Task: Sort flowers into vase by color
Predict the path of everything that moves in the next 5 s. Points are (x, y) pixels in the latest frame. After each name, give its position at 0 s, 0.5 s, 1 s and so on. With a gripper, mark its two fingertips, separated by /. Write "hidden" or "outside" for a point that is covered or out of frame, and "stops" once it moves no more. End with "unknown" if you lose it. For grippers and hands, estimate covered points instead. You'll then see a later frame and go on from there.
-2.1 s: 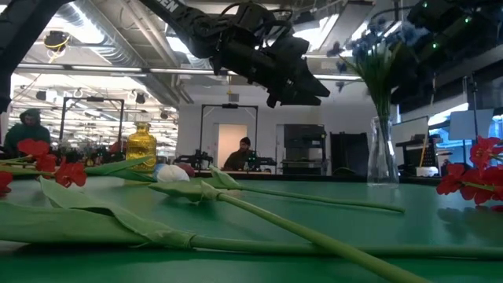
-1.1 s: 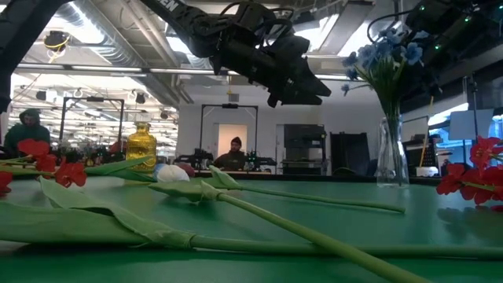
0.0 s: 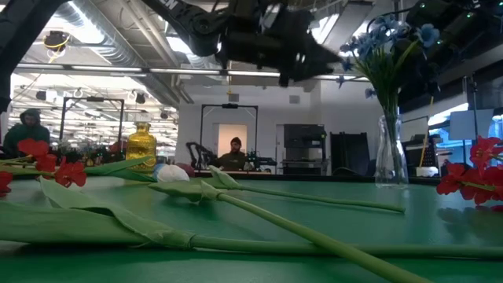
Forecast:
robot's left gripper: (334, 68)/(341, 58) (336, 67)/(342, 59) (349, 81)/(357, 76) (364, 67)/(374, 61) (364, 79)/(370, 77) (369, 75)/(372, 74) (363, 73)/(372, 69) (364, 63)/(373, 58) (363, 72)/(364, 72) (360, 89)/(360, 89) (359, 92)/(359, 92)
robot's right gripper: (380, 97)/(390, 110) (380, 97)/(390, 110) (380, 97)/(390, 110) (380, 97)/(390, 109) (380, 97)/(390, 109) (380, 97)/(390, 110) (380, 96)/(390, 110) (380, 96)/(390, 110) (380, 96)/(390, 110) (390, 90)/(400, 105) (409, 95)/(420, 110)

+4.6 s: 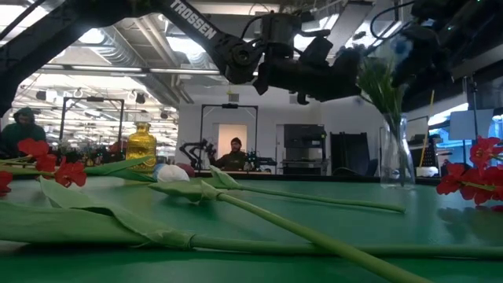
robot's left gripper: (359, 90)/(359, 90) (359, 93)/(359, 93) (351, 118)/(356, 119) (309, 117)/(317, 120) (295, 80)/(299, 74) (247, 26)/(249, 11) (232, 37)/(233, 22) (231, 40)/(234, 28) stops
robot's right gripper: (393, 89)/(404, 104) (417, 98)/(428, 113) (432, 95)/(443, 110) (433, 93)/(444, 109) (439, 75)/(447, 94) outside/(435, 7) outside/(407, 6) outside/(377, 10) outside/(342, 13) outside/(391, 29) outside/(501, 72)

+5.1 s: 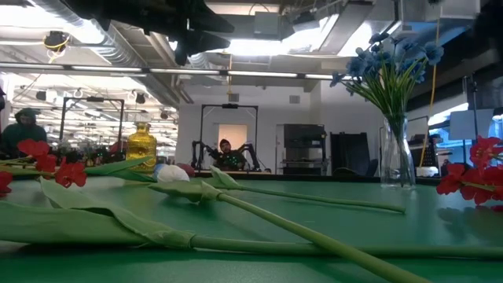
red flower bunch: (479, 175) (479, 175) (479, 175) (478, 175) (446, 166) (371, 97) (317, 38) (292, 26) (267, 13) (264, 13) (260, 13)
robot's left gripper: (230, 44)/(233, 31) (232, 38)/(233, 23) (232, 35)/(233, 18) (232, 35)/(233, 19) (232, 35)/(233, 19) (235, 13)/outside outside outside (269, 1)/outside (269, 3)/outside outside
robot's right gripper: outside outside outside outside outside (369, 108)/(370, 112) outside outside outside outside outside

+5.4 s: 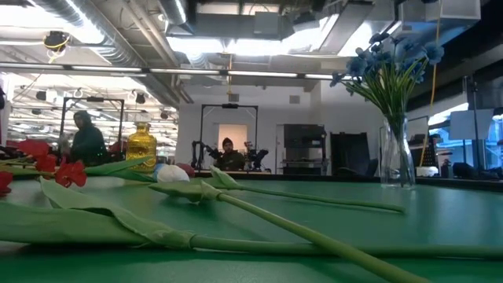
red flower bunch: (241, 2) (180, 16) (163, 33) (157, 40) (156, 44) (156, 59) (152, 75) (156, 95) stops
robot's left gripper: outside (188, 11)/(188, 11) (162, 46)/(162, 46) (152, 55)/(152, 55) (152, 55)/(152, 55) (152, 73)/(152, 73) (152, 83)/(156, 81) (151, 76)/(161, 73) (137, 66)/(142, 59) (112, 108)/(114, 100) (85, 154)/(88, 153)
robot's right gripper: outside outside outside outside/(351, 6) outside/(374, 25) stops

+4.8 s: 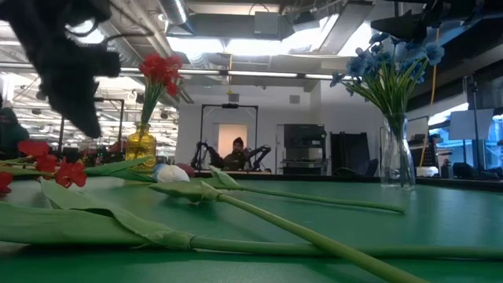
red flower bunch: (36, 167) (36, 167) (36, 167) (36, 167) (36, 167) (36, 167) (36, 167) (36, 167) (39, 167) (45, 168) (53, 168)
light blue tulip: (114, 171) (114, 171) (114, 171) (114, 171) (113, 172) (113, 173) (112, 175) (112, 175) (116, 175) (135, 153) (176, 92)
robot's left gripper: (94, 139)/(96, 137) (75, 164)/(81, 164) (67, 177)/(71, 179) (101, 145)/(101, 145) (78, 162)/(81, 163) (65, 176)/(71, 179) (79, 173)/(80, 173) (91, 167)/(97, 169) (95, 187)/(101, 190) (106, 181)/(107, 181) (181, 99)/(181, 99)
robot's right gripper: outside/(374, 27) outside/(374, 27) (379, 7)/(374, 37) outside/(375, 12) outside/(375, 14) outside/(375, 14) outside/(375, 15) outside/(374, 18) outside/(374, 18) outside/(374, 18) outside

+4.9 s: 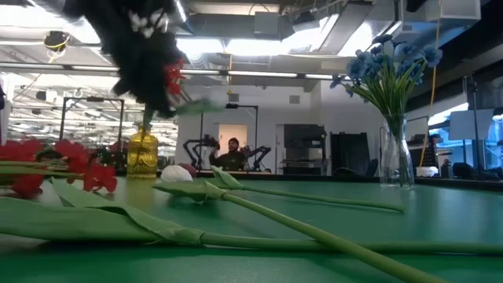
light blue tulip: (169, 108) (203, 25) hidden (262, 6) (263, 5) (274, 5) (278, 6) (276, 7) stops
robot's left gripper: (169, 118)/(169, 118) (229, 21)/(229, 21) outside outside outside outside outside outside outside outside outside

